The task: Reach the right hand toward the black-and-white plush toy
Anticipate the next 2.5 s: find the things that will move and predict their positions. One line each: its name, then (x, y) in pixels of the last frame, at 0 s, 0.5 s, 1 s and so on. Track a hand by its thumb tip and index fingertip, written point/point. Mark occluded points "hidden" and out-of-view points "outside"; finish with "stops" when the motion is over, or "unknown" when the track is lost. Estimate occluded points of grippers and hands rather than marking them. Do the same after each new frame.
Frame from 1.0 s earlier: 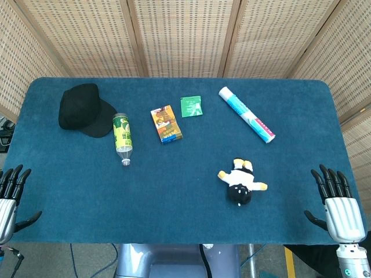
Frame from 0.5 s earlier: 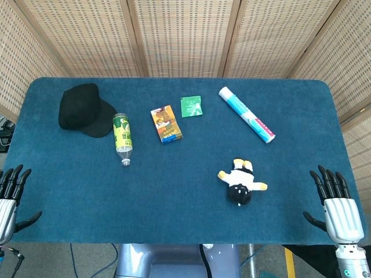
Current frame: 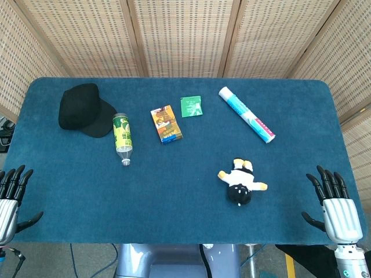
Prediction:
right robot hand: (302, 213)/(307, 174) (286, 206)/(285, 179) (266, 198)/(263, 177) (261, 194)/(257, 178) (262, 194)/(260, 178) (262, 192)/(261, 180)

